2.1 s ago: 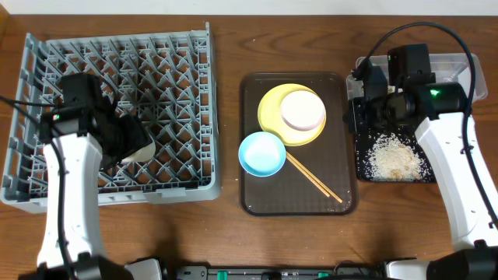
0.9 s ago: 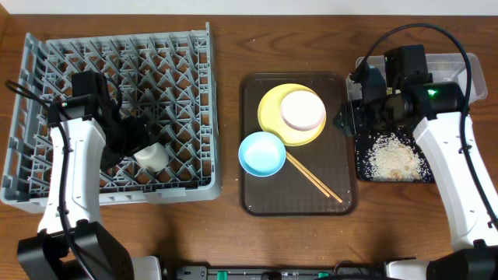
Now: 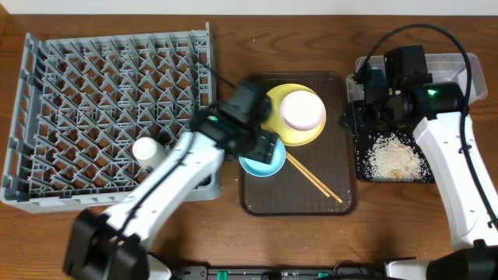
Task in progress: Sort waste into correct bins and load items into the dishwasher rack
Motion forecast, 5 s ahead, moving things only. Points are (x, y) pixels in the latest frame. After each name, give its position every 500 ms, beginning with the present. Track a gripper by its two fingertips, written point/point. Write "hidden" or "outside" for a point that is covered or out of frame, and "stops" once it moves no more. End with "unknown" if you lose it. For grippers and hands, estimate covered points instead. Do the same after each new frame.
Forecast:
light blue bowl: (261, 154) (251, 143) (236, 126) (221, 110) (204, 99) (187, 92) (170, 86) (171, 90) (171, 94) (168, 103) (164, 114)
robot's left gripper: (244, 142)/(272, 149) (269, 162)/(288, 172) (278, 168)/(279, 169) (264, 136)/(265, 136) (176, 80)/(177, 79) (164, 80)/(164, 80) (166, 79)/(166, 78) (167, 83)/(167, 83) (169, 87)/(169, 87) (147, 116)/(151, 100) (123, 112)/(143, 95)

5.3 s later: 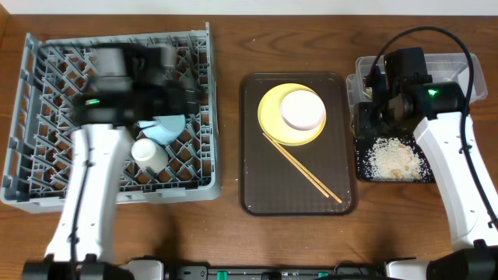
pale pink bowl: (303, 110) (303, 110) (303, 110) (301, 110) (285, 110) (272, 109) hidden hidden (174, 57) (168, 70) (166, 75)
robot's left gripper: (172, 95)/(203, 91) (250, 92)/(281, 106) (296, 110)/(318, 133) (293, 116)/(305, 129) (291, 128)/(293, 131) (288, 122)/(288, 122) (238, 68)/(239, 69) (164, 20)/(164, 19) (175, 43)/(175, 43) (152, 58)/(153, 49) (138, 63)/(142, 44)
robot's right gripper: (352, 126)/(372, 127) (390, 134)/(411, 140) (391, 135)/(415, 142) stops

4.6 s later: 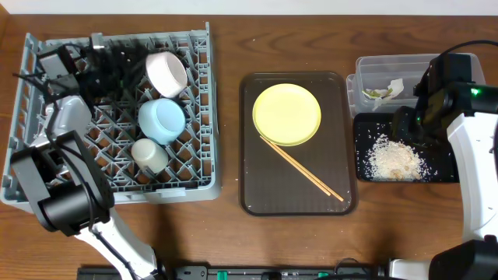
wooden chopstick: (296, 166) (296, 166) (296, 166) (296, 166) (296, 166) (292, 166) (273, 167) (261, 167) (260, 168) (244, 154) (216, 126)
robot's left gripper: (146, 64)/(146, 50) (129, 61)/(137, 41) (187, 102)/(218, 92) (251, 150)/(286, 139) (272, 164)/(300, 153) (270, 170)/(287, 163) (257, 164)/(266, 160) (256, 165)/(267, 160) (261, 165)/(262, 164) (250, 149)/(251, 149) (195, 107)/(196, 107)
robot's right gripper: (391, 136)/(415, 143) (391, 136)/(415, 143) (388, 134)/(418, 143) (387, 134)/(418, 143) (382, 133)/(409, 141) stops

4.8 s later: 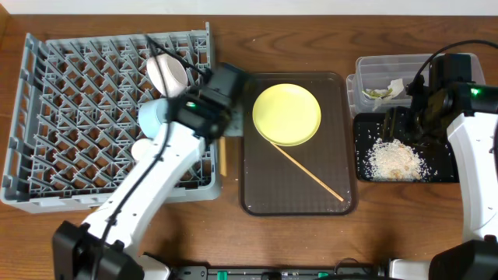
wooden chopstick: (222, 128) (207, 122) stops
wooden chopstick: (307, 172) (307, 172) (307, 172) (307, 172) (307, 172) (307, 172) (307, 173) (305, 177) (303, 181) (298, 182) (290, 180)
robot's left gripper: (217, 117)/(218, 117) (189, 107)/(193, 107) (191, 112)/(206, 111) (273, 134)/(288, 129) (297, 166)/(314, 157) (295, 166)/(306, 159) (284, 163)/(295, 156) (279, 164)/(298, 153) (289, 179)/(299, 171) (293, 181)/(305, 170) (292, 187)/(304, 176)

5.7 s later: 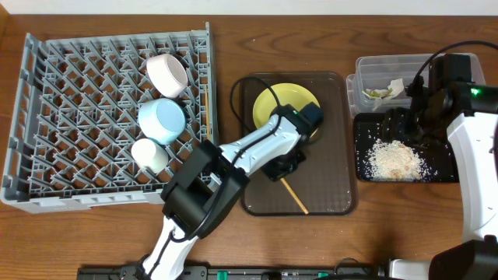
yellow plate: (286, 114) (287, 116) (287, 117) (287, 117) (287, 117) (287, 117) (287, 117) (287, 117) (274, 105) (257, 91) (230, 83)
wooden chopstick: (280, 177) (266, 163) (241, 142) (186, 102) (194, 110) (198, 134) (199, 138) stops
robot's left gripper: (278, 176)/(279, 176) (263, 177)/(264, 177) (237, 131)/(239, 131) (183, 97)/(185, 96) (194, 103)/(195, 103) (190, 108)/(206, 109) (255, 90)/(273, 97) (305, 128)/(319, 139) (306, 139)/(310, 142) (304, 135)/(305, 135) (245, 84)/(246, 85)

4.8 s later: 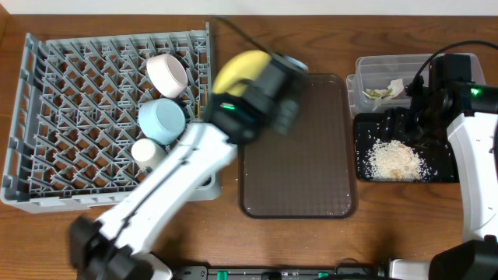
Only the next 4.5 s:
yellow plate: (247, 82) (204, 85) (192, 89) (188, 87) (189, 91) (187, 96) (196, 90) (198, 99) (202, 97) (204, 93)
robot's left gripper: (275, 100)/(276, 100) (214, 72)/(214, 71) (201, 73)/(201, 72) (198, 70)/(198, 69) (193, 66)/(193, 65) (193, 73)/(193, 72) (197, 63)/(197, 62) (194, 77)/(194, 76) (168, 87)/(186, 72) (131, 125)/(163, 112)
robot's right gripper: (380, 135)/(410, 143) (380, 135)/(410, 143) (380, 135)/(410, 143) (380, 136)/(410, 143) (380, 136)/(410, 143) (380, 136)/(410, 143) (380, 136)/(410, 143) (380, 136)/(410, 143) (378, 127)/(410, 135) (352, 107)/(385, 107)

